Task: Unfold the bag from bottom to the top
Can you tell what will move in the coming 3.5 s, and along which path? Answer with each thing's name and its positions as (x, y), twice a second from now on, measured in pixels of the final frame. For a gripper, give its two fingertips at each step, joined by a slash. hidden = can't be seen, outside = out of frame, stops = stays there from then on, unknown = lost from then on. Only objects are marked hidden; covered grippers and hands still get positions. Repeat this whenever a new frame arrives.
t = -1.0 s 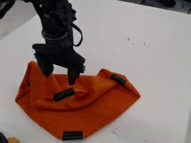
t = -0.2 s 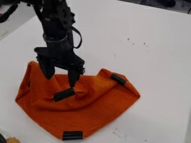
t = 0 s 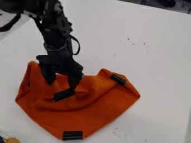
orange cloth bag: (75, 100) (75, 100) (75, 100) (75, 99) (78, 93) (86, 83) (87, 79) (90, 73)
black robot gripper: (50, 85)/(73, 91) (54, 92)/(74, 96) (58, 92)/(71, 94) (61, 89)/(66, 90) (73, 67)/(77, 67) (85, 52)/(88, 52) (89, 48)/(92, 49) (93, 39)/(95, 40)

